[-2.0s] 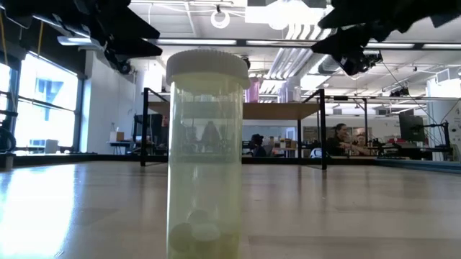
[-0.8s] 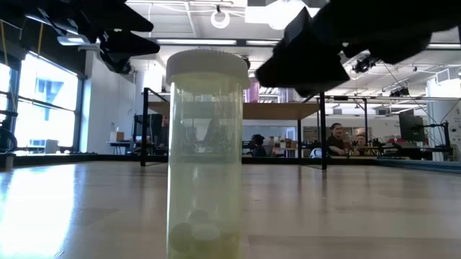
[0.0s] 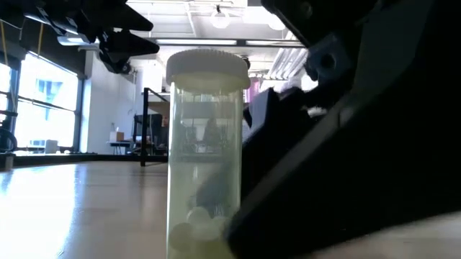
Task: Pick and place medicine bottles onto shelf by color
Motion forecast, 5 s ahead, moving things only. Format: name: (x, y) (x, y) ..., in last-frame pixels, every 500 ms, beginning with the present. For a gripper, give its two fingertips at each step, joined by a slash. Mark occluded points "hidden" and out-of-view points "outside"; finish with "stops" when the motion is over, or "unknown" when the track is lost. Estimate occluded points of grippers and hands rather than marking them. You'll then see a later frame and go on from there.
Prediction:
yellow-green medicine bottle: (205, 161) (205, 161) (188, 144) (140, 99) (122, 90) (129, 51) (146, 45) (159, 48) (157, 43) (154, 37) (155, 38)
robot's left gripper: (159, 48)/(153, 29) (159, 48)/(153, 29) (159, 48)/(153, 29) (153, 63)/(145, 48) (147, 62)/(132, 50) (147, 64)/(131, 54) (157, 53)/(145, 45) (161, 64)/(154, 57) (160, 54)/(153, 45) (166, 41)/(161, 30) (165, 39)/(162, 32)
robot's right gripper: (224, 247)/(189, 216) (192, 226)/(174, 208) (177, 209)/(171, 203) (124, 117)/(131, 129) (108, 107)/(116, 113) (113, 66)/(120, 73) (148, 45)/(153, 49) (156, 60)/(160, 63) (154, 55)/(159, 59) (148, 43)/(153, 48) (148, 43)/(153, 48)

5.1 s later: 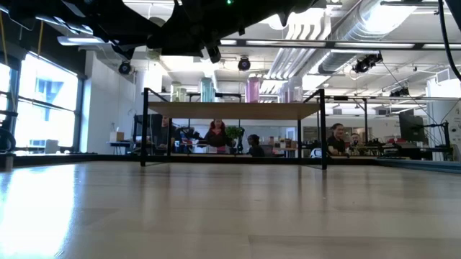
yellow-green medicine bottle: (155, 38) (155, 39) (157, 44) (160, 60) (165, 71) (169, 81) (171, 89) (169, 89) (167, 89) stops
robot's left gripper: (165, 39)/(162, 33) (164, 38)/(161, 33) (165, 42)/(164, 36) (165, 61)/(168, 58) (171, 79)/(176, 77) (174, 87)/(179, 86) (172, 88)/(178, 87) (171, 82)/(176, 81) (166, 85)/(171, 84) stops
robot's right gripper: (148, 43)/(153, 48) (148, 44)/(153, 49) (157, 39)/(167, 50) (186, 18)/(194, 29) (195, 32)/(203, 41) (195, 32)/(203, 41) (196, 33)/(203, 42) (198, 37)/(205, 45) stops

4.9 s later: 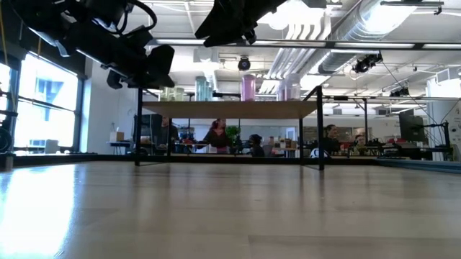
robot's left gripper: (165, 87)/(174, 86) (164, 86)/(175, 84) (166, 85)/(176, 82) (165, 81)/(176, 79) (162, 61)/(171, 57) (168, 24)/(172, 15) (167, 29)/(165, 16) (169, 40)/(167, 27) stops
robot's right gripper: (197, 37)/(205, 45) (197, 37)/(205, 45) (197, 36)/(204, 45) (196, 34)/(204, 43) (202, 31)/(210, 40) (247, 18)/(252, 23) (306, 53)/(309, 54) (325, 98)/(326, 98) (323, 121)/(323, 121) (315, 122)/(315, 122) (315, 124)/(315, 124)

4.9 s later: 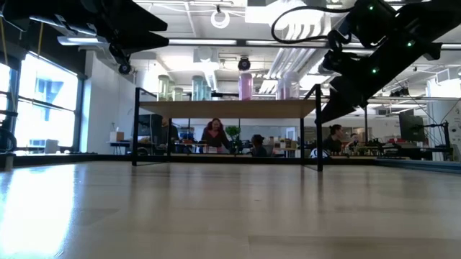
robot's left gripper: (169, 41)/(168, 28) (169, 41)/(168, 28) (169, 41)/(168, 28) (160, 23)/(156, 7) (153, 24)/(148, 9) (152, 26)/(148, 11) (152, 26)/(148, 11) (152, 26)/(148, 11) (152, 30)/(147, 15) stops
robot's right gripper: (315, 124)/(315, 124) (315, 126)/(315, 126) (315, 127)/(315, 127) (306, 113)/(306, 113) (290, 51)/(290, 51) (305, 67)/(305, 67) (304, 80)/(304, 80) (302, 81)/(302, 81) (302, 83)/(302, 83) (299, 81)/(299, 81) (301, 71)/(301, 71)

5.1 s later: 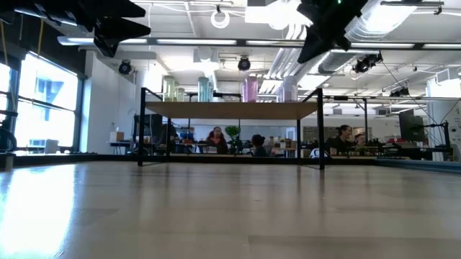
robot's left gripper: (151, 30)/(146, 15) (145, 17)/(139, 1) (142, 24)/(136, 8) (142, 23)/(136, 8) (142, 24)/(136, 9) (142, 24)/(136, 9) (142, 24)/(136, 9) (142, 24)/(136, 9) (141, 27)/(136, 12) (124, 12)/outside (112, 28)/(101, 13)
robot's right gripper: (300, 65)/(300, 65) (254, 25)/(254, 25) (254, 51)/(254, 51) (260, 68)/(260, 68) (260, 83)/(260, 83) (260, 84)/(260, 84) (259, 85)/(259, 85) (258, 85)/(258, 85) (259, 78)/(259, 78) (279, 31)/(279, 31) (317, 38)/(317, 38)

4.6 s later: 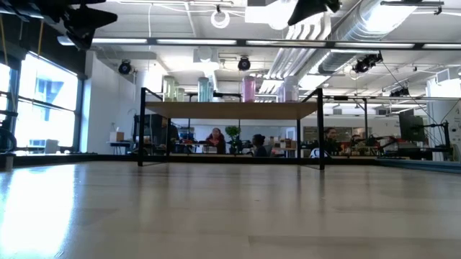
robot's left gripper: (119, 16)/outside (113, 35)/(102, 21) (111, 53)/(99, 40) (115, 53)/(105, 42) stops
robot's right gripper: (286, 25)/(286, 25) (323, 40)/(323, 40) (347, 41)/(347, 41) (357, 55)/(357, 55) (363, 56)/(363, 56) (365, 67)/(365, 67) (358, 72)/(358, 72) (359, 79)/(359, 79) stops

